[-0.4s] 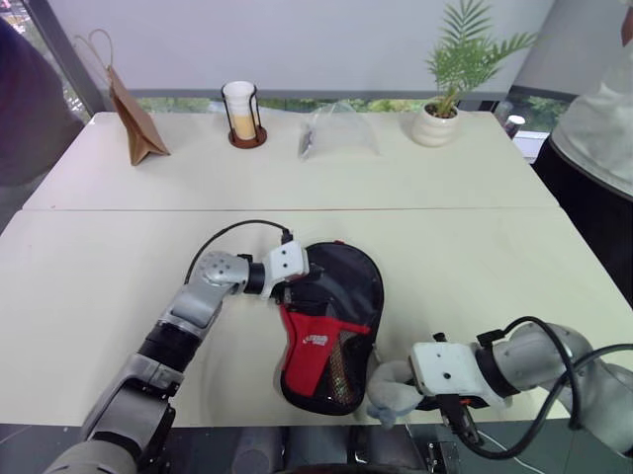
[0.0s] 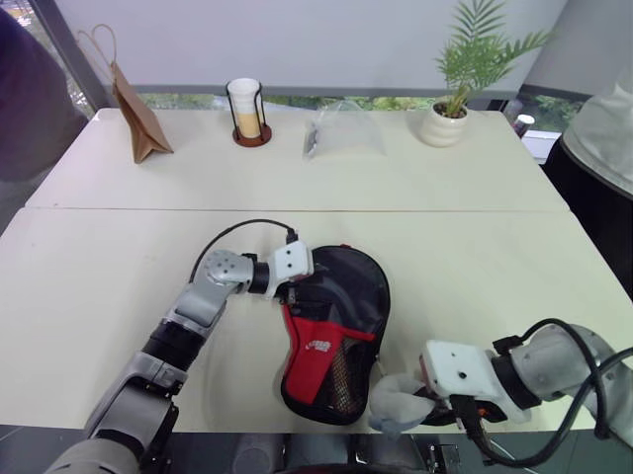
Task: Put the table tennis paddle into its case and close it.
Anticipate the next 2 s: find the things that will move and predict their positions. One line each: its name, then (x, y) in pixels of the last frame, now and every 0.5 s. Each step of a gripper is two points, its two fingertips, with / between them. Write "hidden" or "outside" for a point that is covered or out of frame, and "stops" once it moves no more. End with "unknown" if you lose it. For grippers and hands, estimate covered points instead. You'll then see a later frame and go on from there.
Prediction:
blue-grey plush zipper charm: (399, 403) (403, 435) (416, 429) (420, 366) (408, 340)
left gripper: (328, 269)/(331, 303) (330, 266)/(332, 300) (332, 264)/(335, 297) (327, 259)/(330, 291) (311, 245)/(316, 276)
right gripper: (399, 397)/(398, 415) (405, 428)/(404, 447) (416, 420)/(415, 438) (414, 331)/(428, 391) (424, 259)/(428, 314)

